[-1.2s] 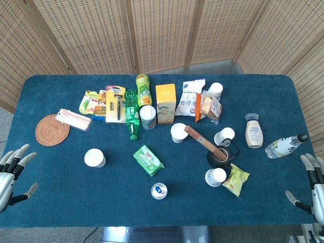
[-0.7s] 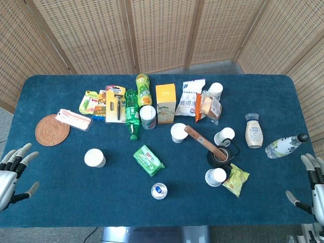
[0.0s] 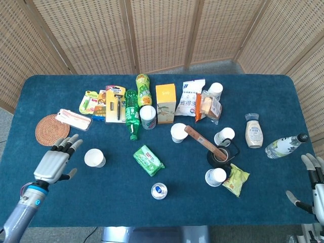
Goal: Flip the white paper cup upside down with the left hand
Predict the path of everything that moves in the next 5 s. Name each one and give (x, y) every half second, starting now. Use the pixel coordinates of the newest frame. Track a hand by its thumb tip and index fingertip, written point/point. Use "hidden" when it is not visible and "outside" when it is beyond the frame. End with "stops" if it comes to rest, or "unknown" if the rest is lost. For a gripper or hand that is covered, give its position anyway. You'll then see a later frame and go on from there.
white paper cup: (95, 158) (95, 158) (95, 159) (96, 162) (94, 166) (84, 171) (82, 172) (82, 172) (82, 172) (82, 172) (85, 170)
left robot hand: (76, 169)/(82, 141) (94, 171)/(101, 144) (96, 171)/(103, 147) (97, 171)/(102, 150) (94, 174)/(97, 154) (83, 180)/(84, 157) (82, 181)/(87, 155) (87, 182)/(96, 156) (91, 182)/(100, 158) (91, 181)/(98, 161) (94, 177)/(99, 160)

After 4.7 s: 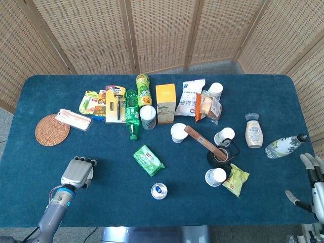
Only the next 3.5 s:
white paper cup: (82, 172) (88, 168) (86, 166) (89, 168) (92, 169) (91, 171) stops
left robot hand: (90, 180)/(96, 162) (96, 175)/(100, 158) (94, 171)/(95, 154) (92, 174)/(95, 157) (95, 174)/(98, 158) (94, 174)/(93, 155) (86, 175)/(84, 153) (67, 176)/(67, 153)

